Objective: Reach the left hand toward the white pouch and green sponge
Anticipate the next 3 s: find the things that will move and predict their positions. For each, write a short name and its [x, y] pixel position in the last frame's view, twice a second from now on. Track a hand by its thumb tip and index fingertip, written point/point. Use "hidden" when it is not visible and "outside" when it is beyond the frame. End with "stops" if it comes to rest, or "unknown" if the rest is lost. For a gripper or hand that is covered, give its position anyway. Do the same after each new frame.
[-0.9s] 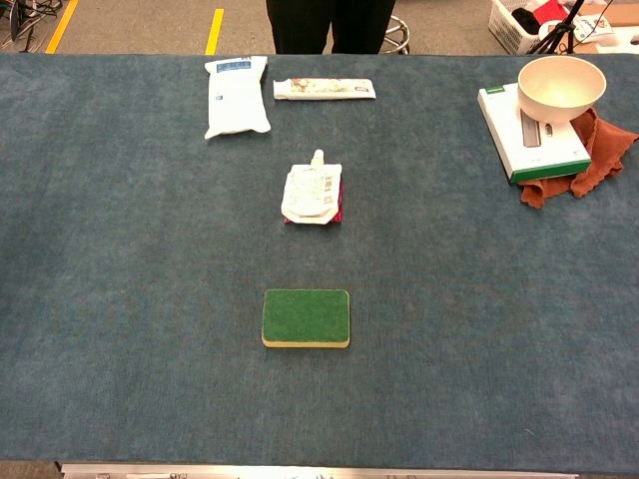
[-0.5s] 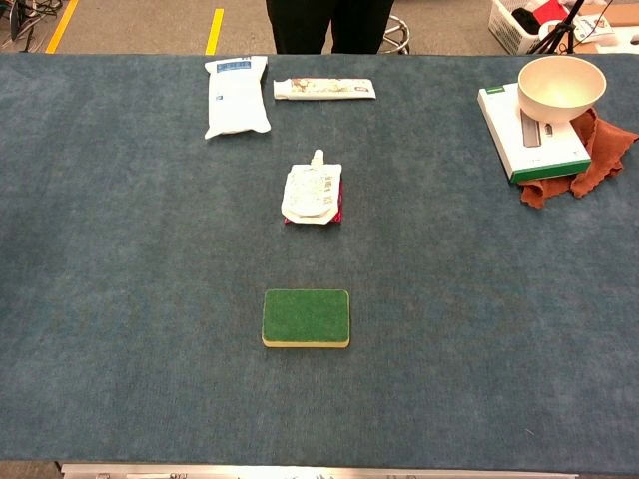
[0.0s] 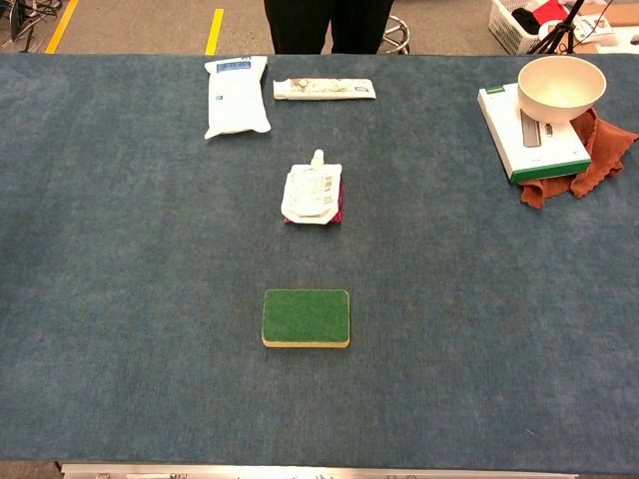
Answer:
left robot hand: outside [4, 222]/[3, 145] [2, 216]/[1, 128] [0, 195]/[40, 109] [0, 165]/[121, 97] [0, 165]/[157, 95] [0, 165]/[154, 100]

